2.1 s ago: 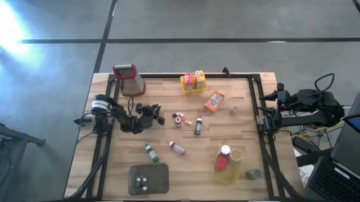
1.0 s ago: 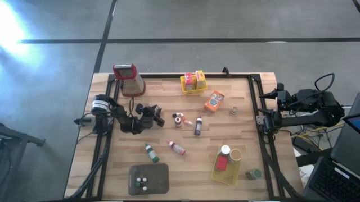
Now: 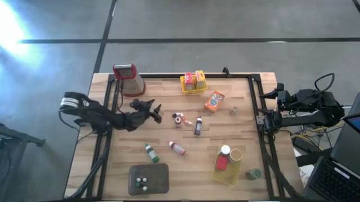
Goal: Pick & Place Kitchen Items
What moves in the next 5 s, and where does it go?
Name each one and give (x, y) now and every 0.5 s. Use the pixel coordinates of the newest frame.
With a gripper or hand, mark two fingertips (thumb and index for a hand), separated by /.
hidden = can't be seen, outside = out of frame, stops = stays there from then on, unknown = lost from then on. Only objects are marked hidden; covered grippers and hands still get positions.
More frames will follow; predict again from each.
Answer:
robot's left gripper: (155, 100)/(161, 104) (165, 105)/(168, 111) (172, 107)/(175, 114) (168, 94)/(173, 100) (168, 90)/(172, 95) (173, 94)/(176, 99) (178, 99)/(181, 104) (177, 106)/(180, 111) (177, 111)/(180, 116) (178, 104)/(181, 108) (178, 106)/(181, 111)

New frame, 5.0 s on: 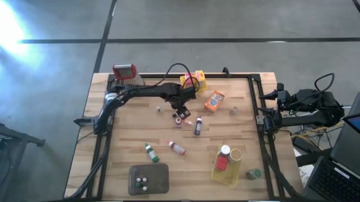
dark red bottle with white cap: (178, 122) (178, 122) (178, 123) (177, 123) (177, 123) (176, 124) (175, 124) (174, 124) (174, 124) (174, 124) (170, 125)
robot's left gripper: (178, 106)/(181, 111) (178, 108)/(181, 112) (178, 108)/(181, 113) (178, 109)/(181, 114) (178, 108)/(180, 113) (175, 109)/(178, 114) (176, 110)/(178, 113) (176, 111)/(177, 112) (176, 111)/(177, 112) (176, 112)/(177, 112) (172, 111)/(173, 116)

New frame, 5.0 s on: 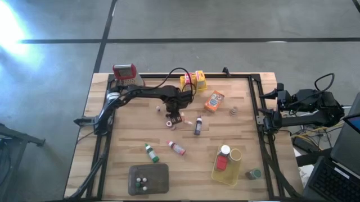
robot's left gripper: (172, 111)/(173, 116) (178, 108)/(180, 112) (179, 109)/(183, 112) (178, 110)/(186, 113) (179, 113)/(185, 115) (179, 114)/(184, 115) (180, 114)/(182, 115) (178, 115)/(183, 116) (176, 117)/(181, 119) stops

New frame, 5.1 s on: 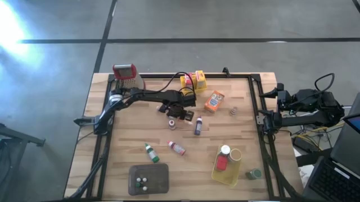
small orange dropper bottle: hidden hidden hidden (160, 96) (149, 85) (153, 88) (156, 90) (161, 89) (166, 87) (164, 90) hidden
small purple dropper bottle: (159, 109) (159, 109) hidden hidden (159, 109) (159, 109) (157, 110) (151, 114) stops
robot's left gripper: (177, 117)/(181, 118) (180, 113)/(182, 114) (184, 99)/(186, 101) (159, 92)/(161, 94) (149, 83)/(151, 84) (153, 86)/(155, 87) (156, 89)/(158, 90) (161, 87)/(162, 88) (166, 85)/(168, 86) (165, 85)/(168, 87) (165, 81)/(169, 83)

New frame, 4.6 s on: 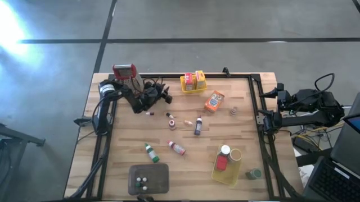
robot's left gripper: (165, 85)/(169, 87) (165, 79)/(169, 81) (165, 94)/(168, 98) (156, 94)/(158, 98) (154, 93)/(155, 97) (155, 93)/(156, 98) (146, 90)/(148, 94) (144, 92)/(146, 96) (146, 97)/(147, 102) (146, 103)/(148, 107) (144, 111)/(146, 115)
robot's right gripper: (256, 110)/(258, 97) (256, 110)/(258, 97) (256, 110)/(258, 97) (256, 110)/(258, 97) (256, 107)/(257, 92) (266, 93)/(267, 78) (242, 100)/(245, 85) (222, 109)/(225, 94) (224, 93)/(231, 82) (219, 86)/(226, 75) (217, 94)/(214, 81)

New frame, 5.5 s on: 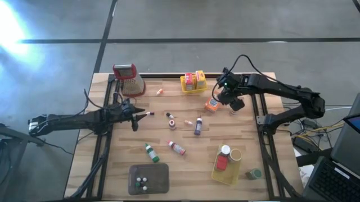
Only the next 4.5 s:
human hand: outside outside outside outside (225, 201)/(228, 200) (231, 201)/(235, 200) (231, 201)/(235, 199) (224, 201)/(225, 195) (226, 201)/(228, 191) (227, 201)/(229, 191)
robot's right gripper: (225, 101)/(218, 89) (225, 103)/(217, 93) (220, 105)/(212, 95) (216, 104)/(208, 95) (218, 105)/(208, 97) (218, 107)/(208, 99) (218, 110)/(208, 102) (220, 103)/(210, 95) (221, 98)/(211, 90) (221, 100)/(212, 92)

